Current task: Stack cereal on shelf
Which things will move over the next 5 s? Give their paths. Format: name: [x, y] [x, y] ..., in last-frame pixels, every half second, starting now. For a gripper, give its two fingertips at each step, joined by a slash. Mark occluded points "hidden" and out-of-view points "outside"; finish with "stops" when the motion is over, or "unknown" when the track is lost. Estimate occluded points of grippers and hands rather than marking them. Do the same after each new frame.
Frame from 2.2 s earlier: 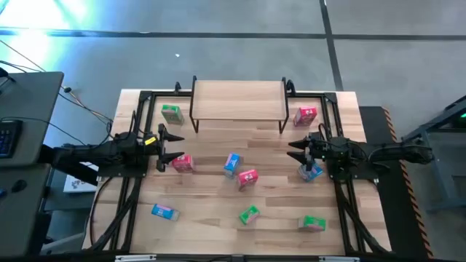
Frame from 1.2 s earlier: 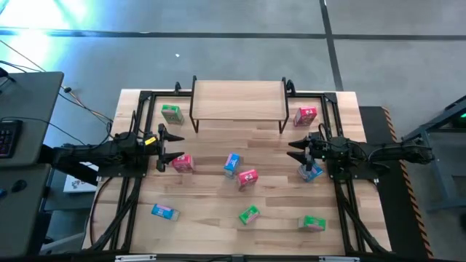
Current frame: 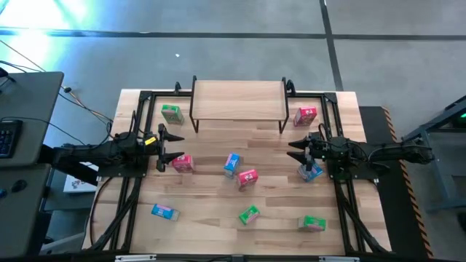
pink cereal box: [248, 179] [248, 179] [248, 179] [248, 179] [248, 179] [248, 179] [248, 179] [248, 179] [248, 178] [252, 174] [255, 170]
robot's right gripper: [287, 153]/[288, 145] [287, 153]/[288, 145] [287, 153]/[288, 145] [288, 152]/[288, 144] [287, 150]/[288, 136] [269, 157]/[269, 142] [258, 174]/[256, 158] [252, 182]/[250, 167] [249, 182]/[248, 169] [249, 179]/[248, 172] [254, 173]/[255, 166]

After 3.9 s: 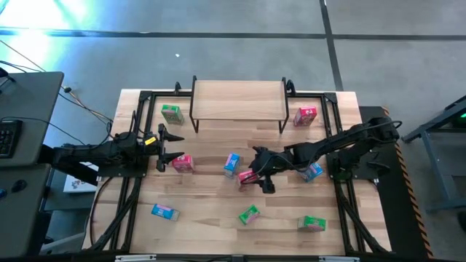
pink cereal box: [248, 179] [251, 175] [254, 171] [257, 159] [267, 132] [277, 102] [274, 83] stops
robot's right gripper: [250, 183]/[248, 169] [249, 179]/[248, 172] [252, 175]/[253, 168] [258, 160]/[260, 153] [268, 132]/[270, 125] [278, 104]/[280, 96] [276, 84]/[277, 76] [275, 87]/[276, 80] [276, 86]/[277, 79] [275, 88]/[276, 82] [274, 89]/[275, 82]

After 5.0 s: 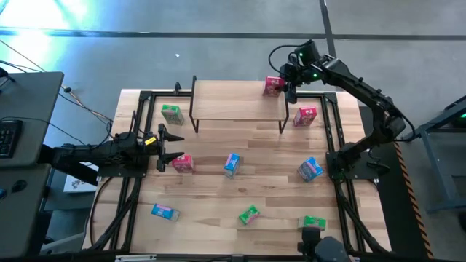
robot's right gripper: [274, 89]/[275, 82] [274, 89]/[275, 80] [274, 88]/[275, 77] [277, 83]/[279, 71] [285, 83]/[288, 72] [287, 101]/[289, 91] [281, 98]/[283, 88] [281, 95]/[283, 85] [281, 97]/[283, 87] [274, 97]/[277, 88] [260, 114]/[263, 103]

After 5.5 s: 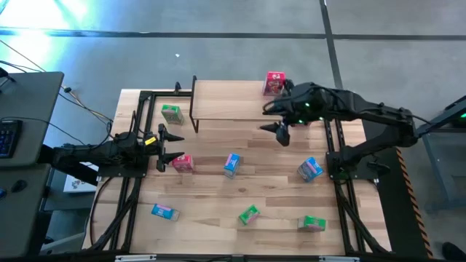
robot's left gripper: [185, 140]/[184, 153] [185, 140]/[184, 153] [185, 140]/[184, 153] [185, 140]/[184, 153] [185, 140]/[184, 153] [185, 140]/[184, 153] [182, 138]/[180, 148] [172, 125]/[170, 138] [185, 118]/[185, 131] [200, 118]/[205, 127] [215, 124]/[221, 133]
robot's right gripper: [261, 127]/[264, 114] [284, 133]/[285, 120] [290, 137]/[290, 124] stops

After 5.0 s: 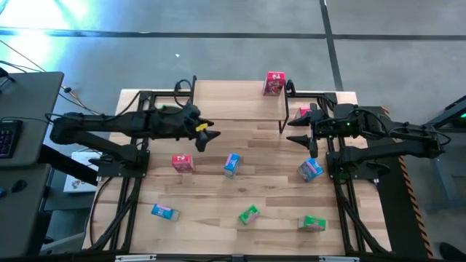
blue cereal box: [232, 166] [232, 166] [232, 166] [232, 166] [232, 166] [233, 166] [233, 166] [228, 163] [216, 146] [210, 123] [209, 102]
robot's left gripper: [215, 124]/[221, 133] [221, 133]/[230, 140] [226, 146]/[234, 152] [226, 152]/[236, 158] [229, 158]/[238, 164] [228, 162]/[237, 168] [229, 162]/[234, 166] [224, 160]/[227, 165] [210, 143]/[211, 150] [199, 113]/[201, 120] [200, 83]/[201, 90]

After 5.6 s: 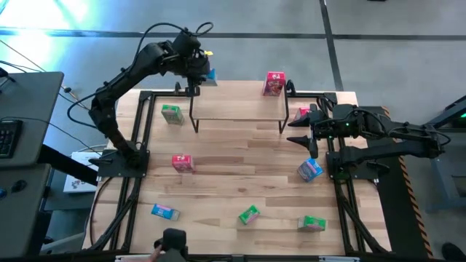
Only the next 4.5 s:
robot's left gripper: [204, 73]/[204, 80] [204, 78]/[205, 85] [204, 79]/[205, 85] [204, 79]/[204, 85] [204, 78]/[204, 86] [203, 73]/[204, 83] [201, 65]/[202, 76] [197, 68]/[199, 78] [206, 84]/[208, 96] [211, 106]/[211, 118]

